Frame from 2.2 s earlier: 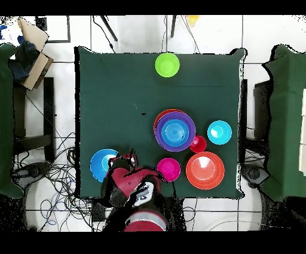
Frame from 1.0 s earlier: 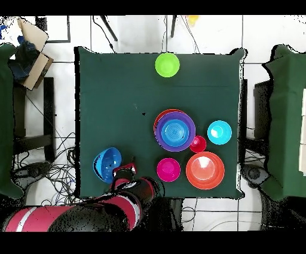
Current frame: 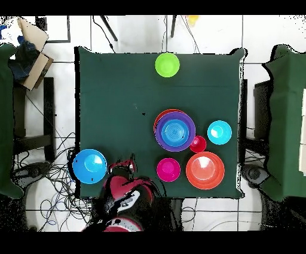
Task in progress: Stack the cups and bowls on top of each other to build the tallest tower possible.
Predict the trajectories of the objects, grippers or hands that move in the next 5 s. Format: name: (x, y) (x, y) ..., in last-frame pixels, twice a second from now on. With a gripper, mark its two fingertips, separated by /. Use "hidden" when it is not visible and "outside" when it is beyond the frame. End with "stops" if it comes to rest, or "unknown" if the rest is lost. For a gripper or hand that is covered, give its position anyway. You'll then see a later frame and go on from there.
large blue bowl: (90, 166) (90, 166) (90, 166) (90, 166) (90, 166) (90, 166) (90, 166) (90, 166) (90, 166) (90, 166) (95, 163)
gripper: (120, 156)/(129, 154) (116, 153)/(125, 151) (106, 155)/(116, 153) (102, 160)/(111, 158) (109, 156)/(118, 155) (117, 157)/(125, 155) (114, 154)/(123, 153) (115, 150)/(124, 149) (103, 156)/(112, 155) (93, 166)/(101, 165) (104, 155)/(111, 154)

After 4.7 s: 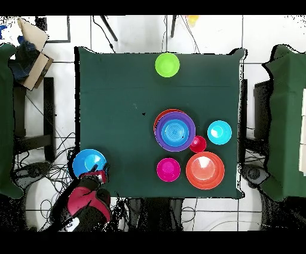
large blue bowl: (90, 166) (97, 161) (99, 155) (101, 152) (115, 140) (121, 136) (119, 135) (123, 137) (131, 136) (149, 136) (152, 141)
gripper: (96, 164)/(104, 162) (109, 153)/(113, 152) (110, 150)/(113, 149) (114, 145)/(115, 145) (127, 139)/(127, 139) (132, 135)/(132, 135) (132, 134)/(132, 134) (138, 137)/(138, 137) (151, 135)/(151, 135) (169, 136)/(169, 136) (168, 139)/(168, 139)

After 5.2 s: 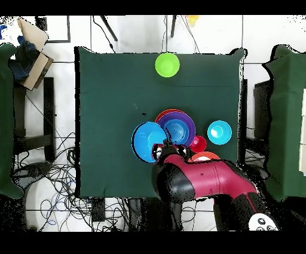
large blue bowl: (151, 142) (155, 140) (159, 142) (156, 135) (159, 128) (163, 131) (168, 133) (175, 134) stops
gripper: (167, 140)/(167, 140) (175, 137)/(175, 137) (177, 140)/(177, 140) (175, 131)/(175, 131) (177, 125)/(177, 125) (182, 127)/(182, 127) (186, 130)/(187, 130) (181, 130)/(191, 130) (176, 128)/(186, 127) (154, 125)/(165, 123) (131, 127)/(141, 123)

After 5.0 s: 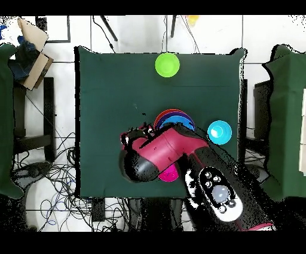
gripper: (131, 127)/(141, 123) (131, 130)/(141, 127) (140, 132)/(150, 130) (162, 126)/(173, 126) (197, 131)/(206, 132) (190, 130)/(199, 131) (177, 128)/(186, 127) (178, 127)/(187, 126) (183, 126)/(192, 125) (185, 123)/(194, 122) (199, 126)/(208, 126)

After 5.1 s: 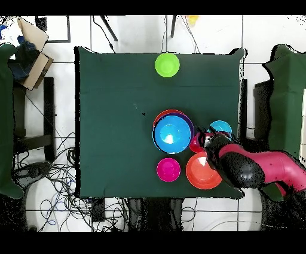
gripper: (199, 127)/(209, 126) (202, 132)/(211, 132) (190, 133)/(199, 131) (184, 134)/(192, 132) (184, 134)/(192, 132) (194, 136)/(203, 135) (222, 139)/(232, 139) (213, 132)/(224, 130) (201, 127)/(211, 125) (214, 135)/(223, 134) (214, 136)/(223, 135)

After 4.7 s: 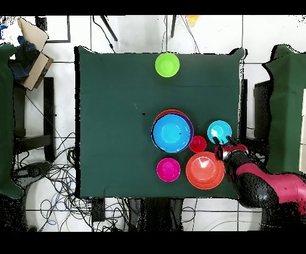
orange-red bowl: (205, 171) (205, 171) (205, 171) (205, 171) (205, 171) (205, 171) (205, 167) (204, 161) stops
gripper: (217, 137)/(226, 136) (212, 134)/(221, 133) (208, 132)/(218, 131) (206, 144)/(215, 143) (201, 150)/(210, 149) (200, 155)/(209, 154) (197, 154)/(205, 152) (193, 149)/(202, 148) (196, 149)/(200, 149) (198, 148)/(198, 148) (199, 148)/(200, 148)

